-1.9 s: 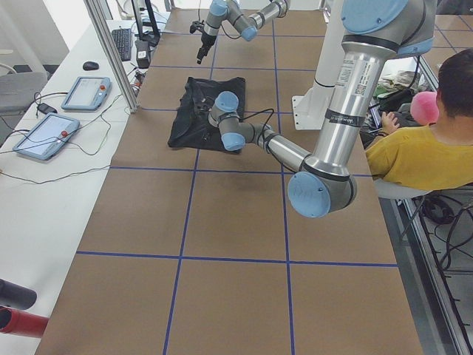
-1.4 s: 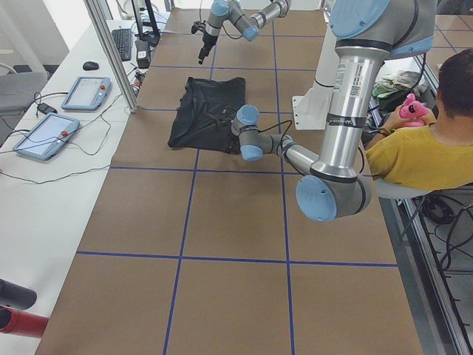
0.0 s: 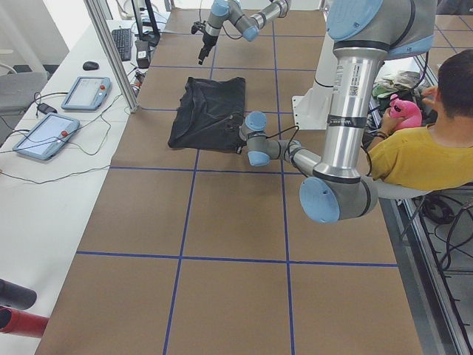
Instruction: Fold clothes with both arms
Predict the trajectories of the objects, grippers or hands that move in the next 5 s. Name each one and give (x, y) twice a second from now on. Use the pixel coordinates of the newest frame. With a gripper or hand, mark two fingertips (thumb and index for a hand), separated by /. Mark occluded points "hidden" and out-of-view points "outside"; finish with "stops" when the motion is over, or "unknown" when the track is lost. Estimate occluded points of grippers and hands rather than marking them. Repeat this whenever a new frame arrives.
black garment: (209, 114) (209, 114) (204, 123) (198, 133) (191, 136) (185, 138) stops
hand on the left: (396, 118)/(391, 108) (407, 120)/(401, 109) (406, 122)/(400, 111) (404, 123)/(398, 112) (403, 123)/(398, 112) (403, 123)/(398, 112) (399, 122)/(394, 113) (400, 123)/(395, 114) stops
hand on the right: (423, 101)/(423, 92) (425, 119)/(428, 113) (422, 122)/(427, 115) (419, 123)/(424, 116) (420, 124)/(425, 117) (421, 124)/(426, 118) outside outside (421, 128)/(423, 121) (420, 127)/(423, 119) (417, 126)/(422, 116)
robot's left gripper: (236, 148)/(238, 145) (237, 146)/(237, 145) (218, 155)/(219, 155) (174, 174)/(174, 174) (145, 170)/(145, 169) (133, 163)/(137, 160) (139, 165)/(153, 153) (141, 166)/(155, 154) stops
robot's right gripper: (201, 65)/(206, 58) (201, 65)/(206, 58) (201, 65)/(206, 58) (202, 66)/(207, 59) (202, 67)/(207, 60) (202, 70)/(208, 62) (192, 83)/(199, 77) (182, 100)/(190, 94) (185, 106)/(192, 102) (189, 111)/(195, 106) (190, 112)/(196, 108)

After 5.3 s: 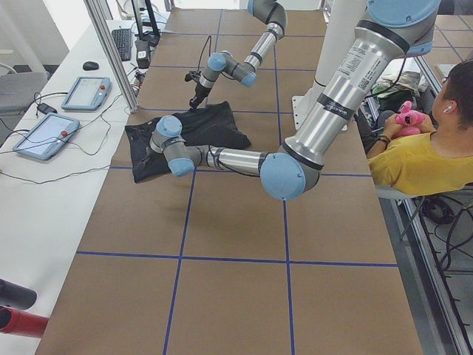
black garment: (185, 138) (185, 138) (190, 136) (196, 134) (204, 127) (209, 123) stops
pink plush toy: (409, 121) (415, 124) (413, 122) (409, 121) (409, 117) (409, 112) (407, 103) (412, 102) (412, 104) (408, 107) (405, 110)
hand on the left: (403, 126)/(397, 115) (410, 128)/(407, 116) (407, 128)/(403, 115) (404, 126)/(398, 115) (399, 120)/(398, 109) (398, 117)/(395, 105) (404, 118)/(388, 103) (411, 120)/(399, 105) (408, 122)/(400, 107) (400, 124)/(392, 109) (394, 125)/(387, 111)
hand on the right: (416, 126)/(422, 115) (426, 129)/(428, 122) (420, 128)/(425, 121) (414, 127)/(421, 118) (416, 119)/(422, 111) (419, 112)/(424, 104) (425, 107)/(427, 98) outside outside outside (414, 114)/(416, 102)
robot's right gripper: (191, 111)/(194, 110) (193, 112)/(194, 111) (197, 113)/(198, 113) (209, 105)/(209, 104) (223, 97)/(223, 97) (222, 94)/(225, 92) (236, 98)/(240, 92) (245, 104)/(248, 99) (244, 103)/(246, 100) stops

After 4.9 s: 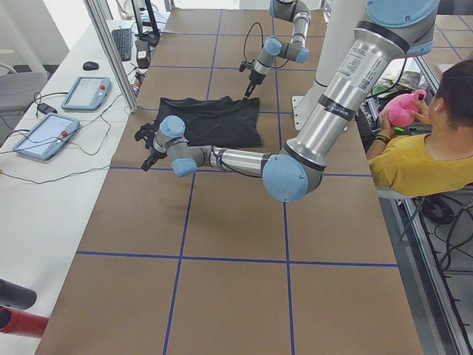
pink plush toy: (404, 109) (407, 114) (409, 117) (410, 119) (412, 120) stops
hand on the left: (392, 126)/(386, 111) (399, 124)/(392, 110) (403, 124)/(397, 111) (405, 126)/(399, 112) (407, 128)/(400, 113) stops
hand on the right: (414, 113)/(415, 101) (414, 118)/(418, 105) (415, 121)/(421, 108) (417, 123)/(423, 109) (420, 125)/(425, 111) (419, 126)/(425, 113) (418, 126)/(426, 114) stops
robot's left gripper: (146, 168)/(159, 155) (146, 168)/(159, 155) (146, 168)/(159, 155) (147, 167)/(159, 154) (161, 150)/(169, 134) (209, 132)/(213, 114) (245, 130)/(247, 113) (259, 138)/(260, 122) (261, 140)/(261, 126) (262, 140)/(262, 128) (262, 134)/(262, 131)
robot's right gripper: (244, 101)/(244, 101) (246, 93)/(246, 93) (250, 88)/(250, 88) (247, 88)/(248, 85) (237, 82)/(241, 76) (236, 80)/(239, 74) (237, 77)/(239, 71) stops

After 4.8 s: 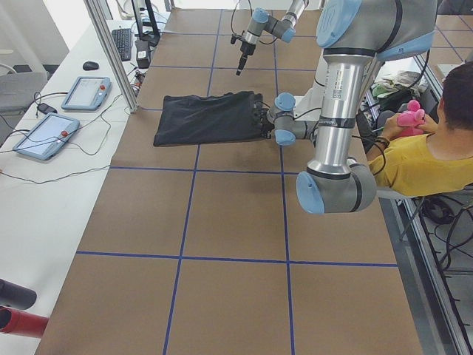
pink plush toy: (411, 121) (415, 122) (417, 122) (415, 121) (413, 119) (412, 119) (411, 120) (411, 120) (413, 120) (410, 118) (402, 114)
hand on the left: (406, 129)/(401, 114) (410, 131)/(406, 115) (412, 132)/(409, 115) (412, 129)/(406, 114) (411, 127)/(403, 113) (409, 127)/(404, 112) (407, 127)/(405, 111) (408, 128)/(404, 111) (410, 128)/(404, 113) (406, 128)/(399, 114) (397, 126)/(390, 115)
robot's right gripper: (238, 76)/(239, 70) (237, 76)/(239, 71) (234, 81)/(239, 77) (237, 91)/(245, 87) (240, 100)/(248, 95) (241, 103)/(249, 98) (242, 104)/(249, 100) (243, 106)/(245, 105) (240, 103)/(242, 102) (239, 102)/(246, 95) (242, 104)/(249, 97)

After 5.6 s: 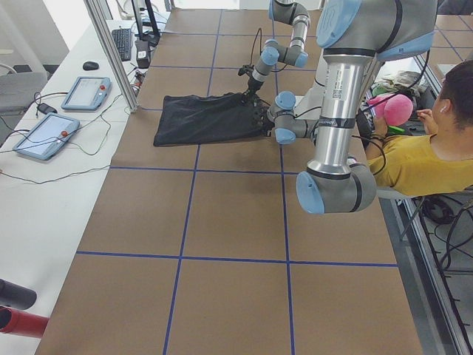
black garment: (211, 118) (213, 117) (216, 117) (225, 113) (238, 107) (238, 106) (233, 108) (231, 109) (228, 110) (225, 111) (223, 111)
pink plush toy: (393, 109) (400, 109) (408, 110) (410, 112) (409, 116) (413, 104) (418, 91) (421, 85) (424, 79) (439, 74) (434, 82)
hand on the left: (386, 124)/(379, 115) (395, 121)/(387, 110) (403, 118)/(395, 105) (407, 116)/(398, 104) (408, 117)/(397, 105) (398, 113)/(388, 105) (389, 111)/(380, 106) (384, 114)/(378, 109) (380, 118)/(375, 112) (381, 119)/(377, 113) (385, 118)/(382, 112)
hand on the right: (419, 118)/(418, 111) (418, 115)/(419, 103) (418, 113)/(420, 94) (417, 113)/(417, 94) (415, 114)/(411, 102) (419, 101)/(422, 92) (422, 88)/(430, 80) (419, 84)/(427, 76) (416, 79)/(425, 71) outside outside
robot's left gripper: (262, 131)/(262, 131) (262, 131)/(262, 130) (263, 124)/(263, 123) (274, 105)/(274, 105) (282, 92)/(282, 92) (264, 94)/(264, 94) (241, 97)/(241, 97) (224, 103)/(224, 103) (214, 109)/(214, 108) (209, 114)/(209, 114) (202, 118)/(202, 118)
robot's right gripper: (242, 105)/(247, 101) (244, 104)/(245, 104) (244, 100)/(245, 99) (266, 85)/(266, 84) (276, 71)/(276, 71) (260, 70)/(261, 70) (243, 78)/(244, 77) (233, 82)/(233, 82) (227, 82)/(228, 81) (217, 88)/(217, 88) (210, 89)/(211, 89)

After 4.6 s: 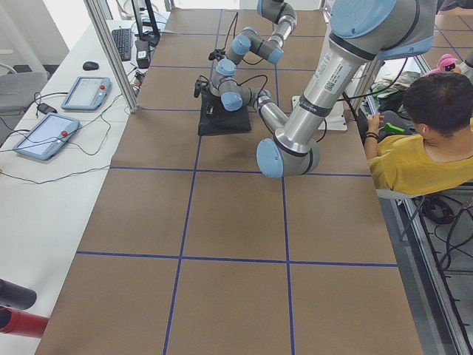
pink plush toy: (443, 72) (430, 85) (417, 97) (407, 106) (404, 106) (404, 109) (403, 112) (404, 115) (409, 117) (414, 119) (417, 120)
hand on the left: (382, 119)/(378, 113) (387, 118)/(383, 112) (391, 117)/(388, 110) (394, 118)/(392, 110) (392, 121)/(389, 113) (394, 121)/(389, 111) (396, 120)/(389, 110) (398, 119)/(389, 108) outside outside outside
hand on the right: outside outside outside (417, 104)/(422, 94) (419, 110)/(420, 99) (417, 113)/(419, 102) (414, 116)/(417, 103) (412, 118)/(417, 105) (415, 119)/(419, 106) (418, 121)/(422, 107) (419, 121)/(423, 107)
robot's left gripper: (207, 115)/(207, 115) (201, 119)/(201, 118) (198, 117)/(202, 105) (191, 120)/(199, 106) (190, 121)/(198, 108) (190, 121)/(198, 107) (190, 120)/(198, 107) (192, 121)/(201, 108) (187, 130)/(198, 117) (178, 171)/(189, 157) (181, 219)/(193, 200)
robot's right gripper: (214, 89)/(215, 89) (208, 89)/(209, 89) (201, 87)/(208, 82) (214, 100)/(222, 93) (219, 103)/(221, 101) (202, 99)/(202, 99) (182, 96)/(182, 96) (178, 94)/(182, 90) (188, 77)/(193, 68) (209, 45)/(211, 37) (227, 21)/(227, 14)

